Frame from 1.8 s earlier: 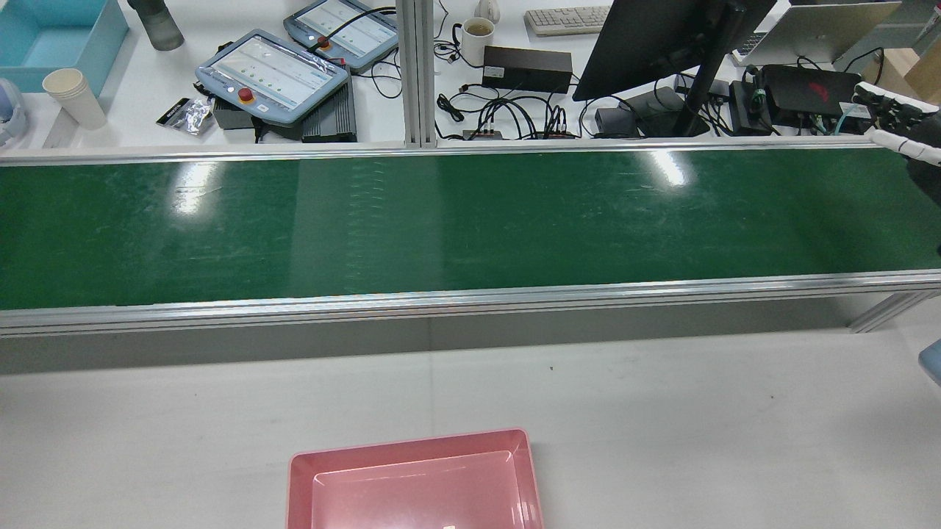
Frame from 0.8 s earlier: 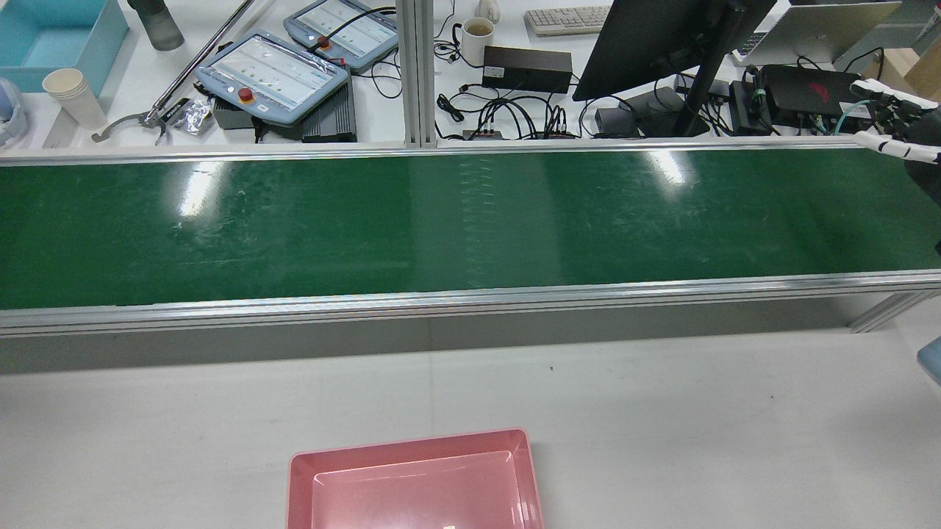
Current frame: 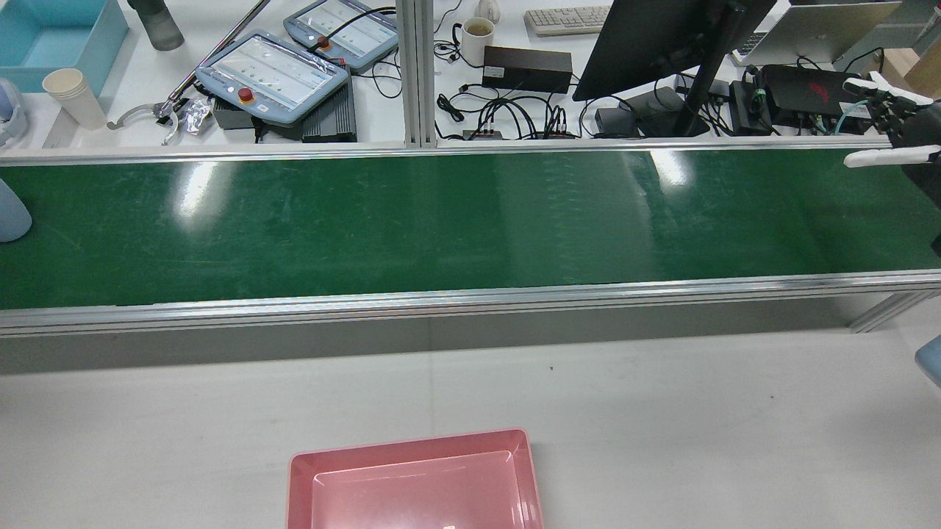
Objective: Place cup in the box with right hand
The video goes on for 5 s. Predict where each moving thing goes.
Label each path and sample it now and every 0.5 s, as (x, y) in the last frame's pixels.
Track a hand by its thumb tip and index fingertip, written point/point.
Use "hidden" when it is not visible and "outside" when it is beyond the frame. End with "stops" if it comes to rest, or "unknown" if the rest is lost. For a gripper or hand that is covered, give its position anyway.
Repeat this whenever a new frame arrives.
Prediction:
blue plastic cup: (0, 201) (49, 196) (113, 194) (176, 192) (240, 190) (303, 188) (366, 186) (431, 184) (492, 183) (551, 182) (612, 181)
white and black robot hand: (845, 160)/(844, 79) (844, 160)/(843, 81) (840, 152)/(834, 79) (850, 158)/(841, 85) (857, 162)/(848, 89) (859, 163)/(854, 92) (843, 157)/(834, 92) (830, 157)/(815, 93) (826, 162)/(808, 96) (822, 164)/(805, 99) (808, 171)/(792, 108)

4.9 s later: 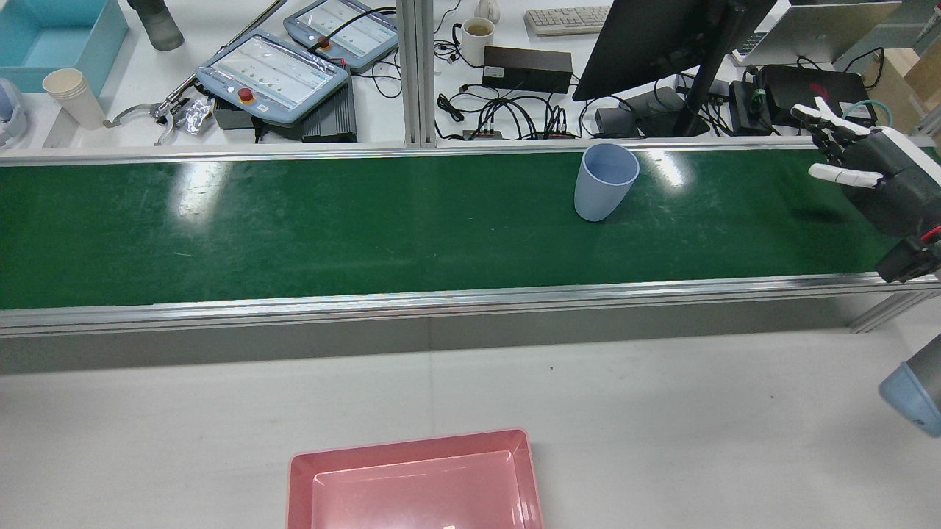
blue plastic cup: (606, 181) (661, 179) (717, 178) (748, 168) (777, 157) (784, 156) (677, 198) (571, 241) (494, 353) (422, 465) (417, 492)
white and black robot hand: (810, 170)/(794, 107) (791, 178)/(773, 116) (783, 182)/(762, 120) (782, 170)/(758, 115) (782, 158)/(754, 109) (764, 157)/(732, 112) (655, 218)/(619, 159) (547, 279)/(506, 205) (466, 397)/(427, 301) (421, 498)/(384, 369) (426, 473)/(387, 364)

